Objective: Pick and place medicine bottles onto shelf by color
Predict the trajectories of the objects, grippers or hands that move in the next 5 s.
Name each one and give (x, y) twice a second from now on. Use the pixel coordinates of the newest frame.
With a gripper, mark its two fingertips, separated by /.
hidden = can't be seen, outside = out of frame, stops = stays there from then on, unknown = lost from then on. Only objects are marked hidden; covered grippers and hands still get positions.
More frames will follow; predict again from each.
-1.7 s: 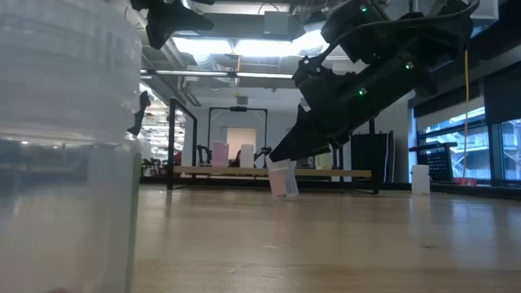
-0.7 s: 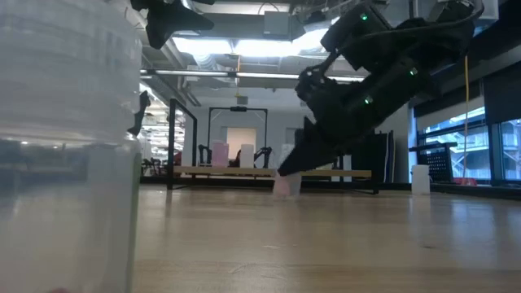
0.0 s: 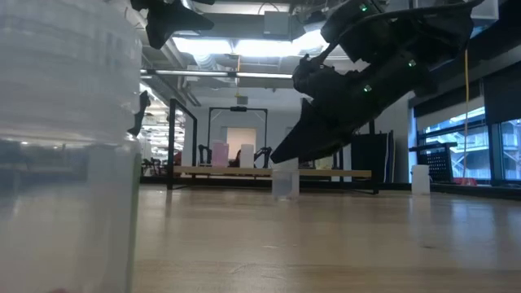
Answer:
robot's left gripper: (213, 28)/(214, 7) (212, 31)/(213, 9) (211, 33)/(212, 12) (210, 34)/(211, 14) (209, 37)/(209, 18) (208, 36)/(207, 16) (203, 31)/(199, 8) stops
robot's right gripper: (272, 161)/(277, 166) (295, 144)/(296, 152) (309, 102)/(303, 113) (299, 132)/(292, 140) (291, 156)/(283, 158) (285, 156)/(278, 158) (290, 183)/(282, 181) (286, 176)/(279, 176) (282, 172)/(277, 172) (279, 170)/(277, 171) (272, 167)/(273, 169)

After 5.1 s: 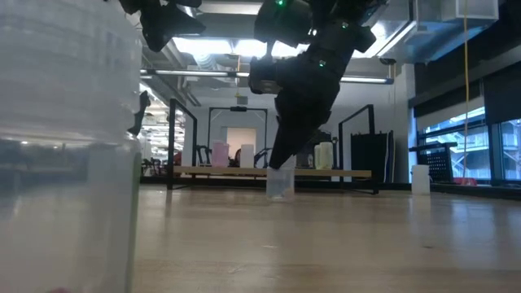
translucent bottle with pink contents: (281, 176) (278, 161) (276, 131) (284, 125) (286, 134) (288, 143) (291, 151) (289, 153) stops
robot's left gripper: (204, 33)/(200, 10) (204, 33)/(199, 11) (204, 33)/(200, 11) (205, 35)/(202, 15) (207, 38)/(205, 19) (207, 39)/(206, 20) (207, 39)/(206, 20) (208, 45)/(211, 31) (208, 47)/(212, 35) stops
robot's right gripper: (272, 167)/(273, 169) (271, 150)/(273, 154) (269, 122)/(272, 126) (278, 119)/(284, 122) (283, 138)/(291, 139) (280, 142)/(288, 143) (284, 145)/(291, 145) stops

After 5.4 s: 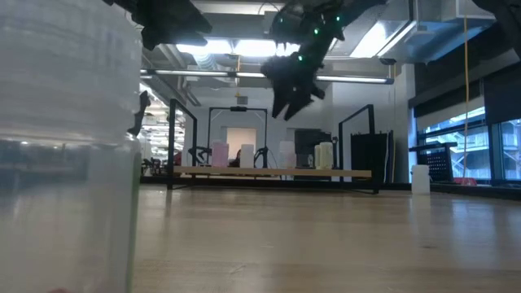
robot's left gripper: (208, 47)/(212, 35) (207, 48)/(211, 36) (205, 51)/(209, 40) (204, 53)/(208, 42) (204, 53)/(208, 42) (204, 53)/(208, 42) (204, 53)/(208, 42) (204, 53)/(208, 42) (204, 53)/(208, 42) (204, 53)/(208, 42) (200, 32)/(201, 17)
robot's right gripper: (271, 116)/(282, 119) (250, 104)/(259, 109) (247, 115)/(255, 119) (250, 139)/(252, 139) (263, 141)/(263, 141) (268, 145)/(268, 145) (275, 147)/(275, 147) (282, 149)/(282, 148) (286, 150)/(287, 150) (282, 114)/(282, 114) (314, 58)/(314, 58)

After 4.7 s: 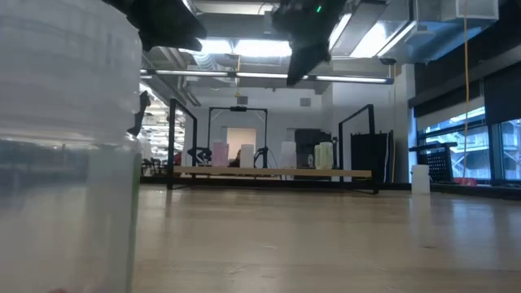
robot's left gripper: (203, 51)/(207, 39) (193, 15)/outside outside outside outside outside stops
robot's right gripper: (289, 85)/(289, 85) (327, 47)/(327, 47) (371, 42)/(371, 42) (378, 21)/(378, 21) outside outside outside stops

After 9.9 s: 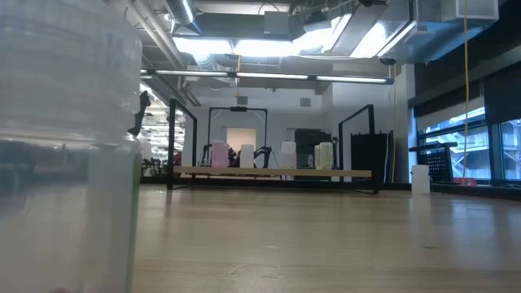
small yellowish bottle: hidden hidden hidden hidden (184, 80) (235, 66) (266, 61) (271, 92) (274, 126) (270, 147) (265, 167)
robot's left gripper: outside outside outside (88, 80)/(84, 72) (191, 79)/(192, 71) (235, 65)/(237, 58) (269, 53)/(271, 48) (274, 94)/(275, 90) (279, 128)/(281, 126) (270, 146)/(272, 146) (267, 169)/(270, 170)

